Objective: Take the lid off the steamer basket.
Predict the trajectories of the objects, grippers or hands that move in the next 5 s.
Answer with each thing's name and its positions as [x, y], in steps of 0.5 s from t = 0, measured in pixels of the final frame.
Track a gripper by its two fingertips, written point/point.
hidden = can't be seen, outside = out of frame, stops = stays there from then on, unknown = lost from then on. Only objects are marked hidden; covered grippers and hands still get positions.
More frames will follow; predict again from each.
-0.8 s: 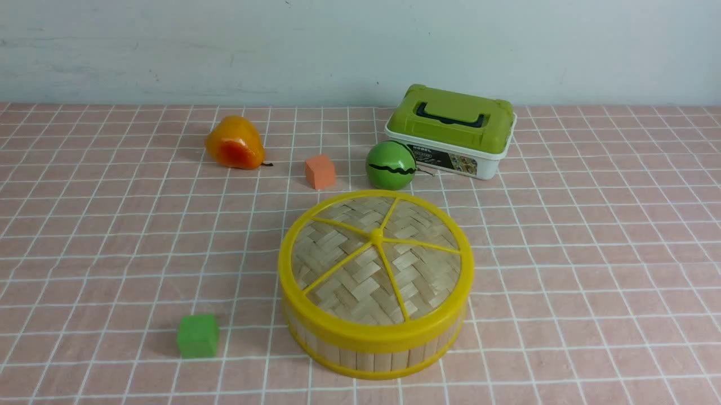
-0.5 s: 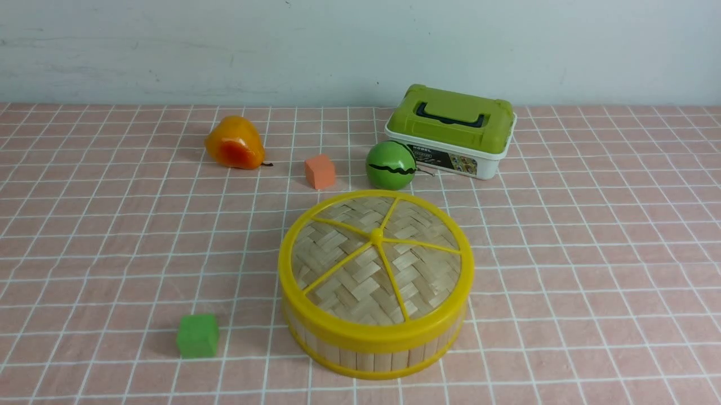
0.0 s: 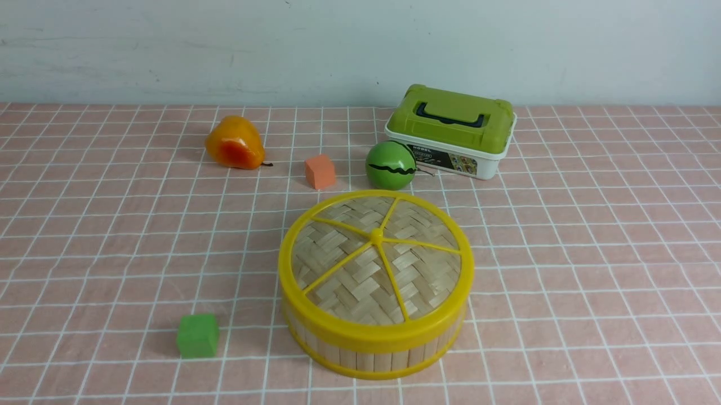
yellow-rimmed woven steamer lid: [376, 264] [376, 264] [376, 264] [376, 264] [376, 264] [376, 264] [376, 264] [376, 264] [380, 251] [464, 172] [607, 145]
robot's right gripper: outside outside outside outside outside [576, 185]/[577, 184] [391, 193]/[401, 187] [344, 241]/[376, 222] [353, 238]/[362, 233] [397, 107]/[406, 103] [620, 114]/[630, 112]

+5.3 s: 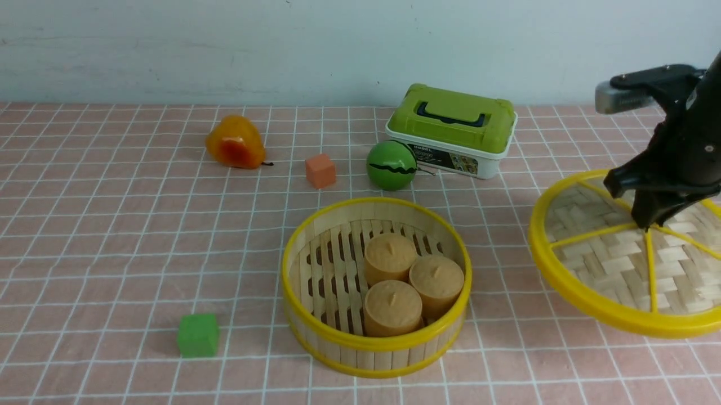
yellow-rimmed woven steamer lid: [643, 252] [587, 299] stops
robot's right gripper: [620, 205]/[629, 204] [570, 259]/[579, 259] [574, 226]/[601, 225] [720, 83]/outside outside outside outside outside outside stops

